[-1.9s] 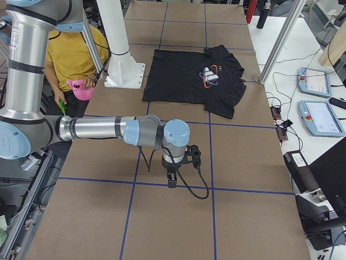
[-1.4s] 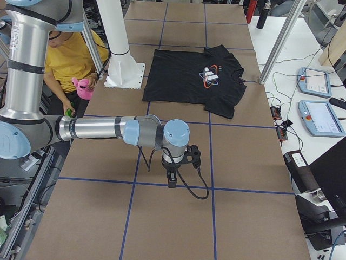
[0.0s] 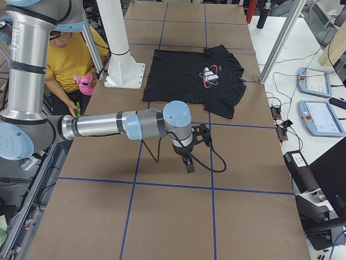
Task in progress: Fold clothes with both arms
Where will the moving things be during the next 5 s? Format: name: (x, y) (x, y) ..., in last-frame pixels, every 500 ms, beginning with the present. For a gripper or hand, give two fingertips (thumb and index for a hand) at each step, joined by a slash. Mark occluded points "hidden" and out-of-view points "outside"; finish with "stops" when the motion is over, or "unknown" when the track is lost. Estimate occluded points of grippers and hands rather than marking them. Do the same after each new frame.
pink plush toy: (85, 85) (80, 86) (75, 88) (71, 86) (69, 84) (67, 84) (66, 84) (64, 82) (63, 78) (64, 77) (71, 85)
hand on the left: (78, 109)/(75, 116) (75, 109)/(73, 115) (72, 108)/(70, 114) (66, 99)/(69, 105) (62, 90)/(68, 95) (60, 86)/(64, 92) (57, 83)/(60, 88) (56, 80)/(58, 85) (54, 78)/(57, 82) (53, 77)/(55, 82) (53, 83)/(54, 87)
hand on the right: (90, 78)/(91, 85) outside outside outside (78, 83)/(76, 94) (77, 81)/(75, 91) (76, 80)/(73, 88) (76, 78)/(72, 86) (76, 75)/(74, 83) (77, 75)/(76, 82) (79, 79)/(81, 87)
robot's left gripper: outside outside (212, 1)/(205, 6) (211, 7)/(206, 11) stops
robot's right gripper: (184, 152)/(190, 170) (196, 142)/(203, 159) (213, 117)/(218, 133) (229, 108)/(232, 122) (234, 107)/(236, 120) (233, 109)/(234, 121) (233, 110)/(233, 121) (233, 112)/(233, 118) (232, 115)/(232, 116) (232, 108)/(232, 109) (234, 91)/(234, 91)

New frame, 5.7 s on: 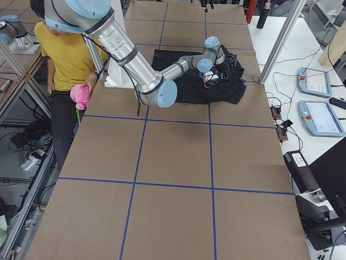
hand on the left: (54, 91)/(51, 95) (54, 88)/(51, 92) (54, 84)/(51, 90) (54, 81)/(51, 87) (54, 83)/(49, 88) (53, 87)/(42, 92) (51, 87)/(41, 92) (48, 88)/(40, 92) (45, 88)/(39, 92) (43, 87)/(39, 91) (42, 88)/(38, 91)
robot's left gripper: (212, 11)/(206, 14) (212, 11)/(206, 14) (216, 14)/(211, 17) (224, 22)/(221, 26) (227, 34)/(226, 39) (225, 41)/(224, 46) (224, 44)/(223, 48) (223, 45)/(223, 48) (223, 46)/(223, 46) (224, 45)/(224, 45) (227, 49)/(227, 49)
robot's right gripper: (228, 80)/(228, 81) (230, 79)/(229, 80) (232, 76)/(230, 81) (232, 72)/(230, 82) (222, 87)/(223, 99) (219, 93)/(220, 105) stops

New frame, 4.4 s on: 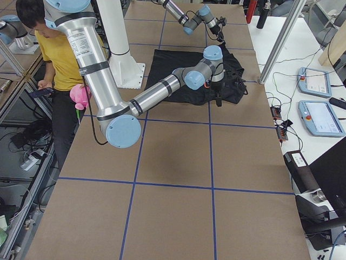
robot's left gripper: (224, 46)/(224, 46) (227, 46)/(227, 46) (223, 59)/(223, 59) (219, 66)/(219, 66) (220, 58)/(220, 62) (208, 43)/(206, 46) (191, 35)/(188, 38) (175, 42)/(173, 45) (164, 46)/(162, 50) (158, 49)/(156, 52) (157, 50)/(155, 52)
robot's right gripper: (218, 94)/(220, 106) (219, 94)/(220, 106) (219, 94)/(220, 106) (219, 94)/(220, 106) (218, 92)/(218, 104) (204, 85)/(202, 97) (179, 81)/(176, 93) (164, 84)/(161, 95) (159, 83)/(156, 94) stops

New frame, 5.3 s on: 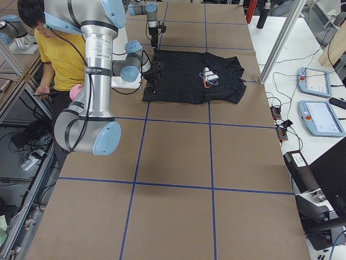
robot's right gripper: (160, 83)/(156, 94) (160, 83)/(156, 94) (160, 83)/(156, 94) (160, 83)/(156, 94) (159, 83)/(156, 94) (159, 83)/(156, 94) (157, 86)/(155, 97) (149, 90)/(147, 101) (146, 95)/(144, 103) (144, 95)/(142, 103) (144, 97)/(142, 103)

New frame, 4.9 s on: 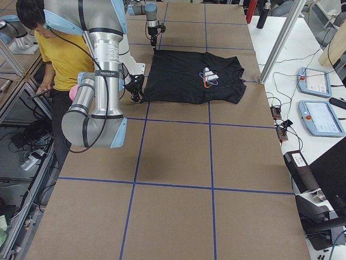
black printed t-shirt: (194, 77) (194, 77) (193, 77) (193, 77) (192, 76) (188, 74) (177, 71) (178, 71) (184, 73) (190, 75) (193, 76)
hand on the left: (43, 92)/(37, 95) (42, 91)/(37, 95) (42, 90)/(38, 95) (45, 87)/(41, 91) (48, 84)/(44, 87) (51, 85)/(48, 88) (50, 94)/(47, 98) (56, 94)/(54, 98) (66, 90)/(63, 96) (76, 86)/(73, 93) (71, 99)/(69, 105)
hand on the right: outside outside outside outside outside outside (85, 84)/(89, 93) (83, 84)/(88, 93) (80, 83)/(88, 92) (78, 83)/(88, 92) (78, 83)/(88, 93)
robot's left gripper: (155, 52)/(155, 52) (155, 52)/(155, 52) (155, 52)/(155, 52) (155, 51)/(155, 52) (154, 49)/(154, 49) (151, 38)/(151, 38) (144, 25)/(144, 25) (150, 30)/(150, 30) (174, 36)/(174, 36) (191, 33)/(191, 33) (202, 36)/(202, 36)
robot's right gripper: (144, 96)/(142, 103) (144, 97)/(143, 101) (144, 98)/(143, 102) (145, 100)/(145, 100) (146, 96)/(146, 97) (143, 85)/(143, 85) (129, 72)/(129, 72) (137, 69)/(137, 69) (160, 73)/(159, 73) (175, 75)/(175, 75) (190, 75)/(190, 75)

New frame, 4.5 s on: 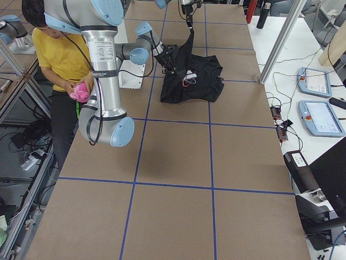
black printed t-shirt: (190, 75) (193, 76) (195, 76) (197, 77) (199, 77) stops
green-handled reacher stick: (78, 114) (78, 114) (78, 115) (77, 117) (76, 118) (75, 118) (74, 118) (72, 117) (70, 115) (67, 112) (66, 112)
hand on the left: (76, 86)/(73, 93) (71, 99)/(69, 105) (70, 107)/(68, 114) (74, 107)/(72, 115) (76, 106)/(74, 115) (76, 106)/(73, 115) (75, 106)/(72, 115) (72, 105)/(69, 113) (67, 102)/(66, 111) (62, 98)/(63, 108) (60, 98)/(61, 107)
robot's left gripper: (191, 33)/(191, 33) (202, 36)/(202, 36) (210, 39)/(210, 40) (215, 40)/(215, 40) (219, 46)/(219, 46) (220, 49)/(220, 49) (221, 49)/(221, 49) (222, 45)/(220, 49) (209, 38)/(205, 43) (193, 43)/(190, 46) (186, 49)/(183, 52)
robot's right gripper: (175, 75)/(175, 75) (190, 75)/(190, 75) (205, 77)/(205, 77) (214, 79)/(214, 79) (220, 88)/(220, 88) (221, 94)/(221, 94) (222, 95)/(222, 95) (223, 90)/(221, 96) (219, 86)/(217, 96) (216, 85)/(214, 95) (216, 85)/(214, 95)

